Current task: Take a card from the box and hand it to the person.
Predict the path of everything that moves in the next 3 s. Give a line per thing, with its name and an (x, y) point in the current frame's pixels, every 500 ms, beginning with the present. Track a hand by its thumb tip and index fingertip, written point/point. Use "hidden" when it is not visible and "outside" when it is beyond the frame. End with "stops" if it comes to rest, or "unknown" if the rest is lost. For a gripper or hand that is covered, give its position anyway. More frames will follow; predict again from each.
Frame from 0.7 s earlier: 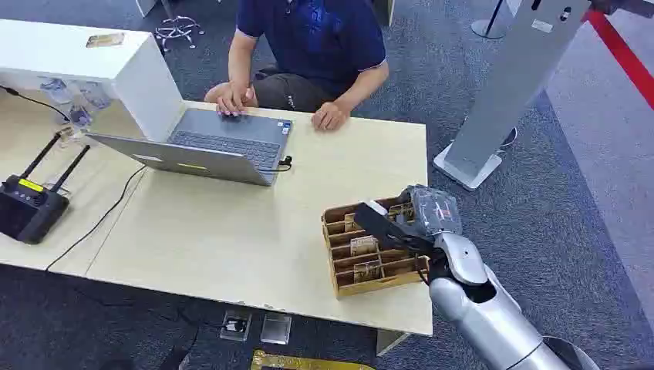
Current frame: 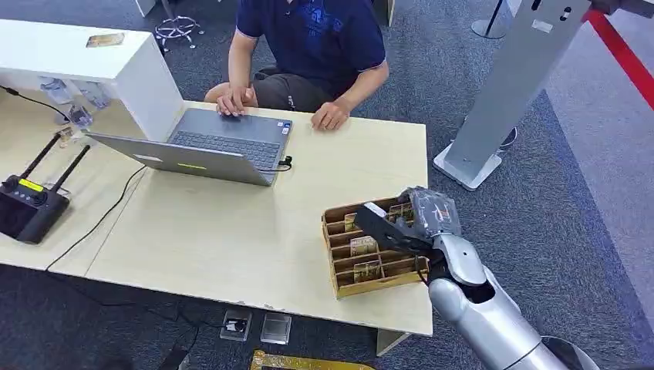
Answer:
small printed card: (402, 213) (402, 215) (398, 214) (392, 210) (382, 175) (374, 155) (372, 166)
five-fingered robot hand: (400, 219)/(401, 201) (399, 220)/(396, 211) (395, 217)/(393, 211) (391, 212)/(388, 205) (379, 174)/(378, 166) (370, 157)/(371, 143) (368, 169)/(373, 147)
human hand on the right: (314, 119)/(315, 127) (314, 119)/(315, 127) (314, 119)/(316, 127) (339, 110)/(341, 118) (364, 130)/(370, 138) (366, 149)/(373, 161) (369, 160)/(377, 171)

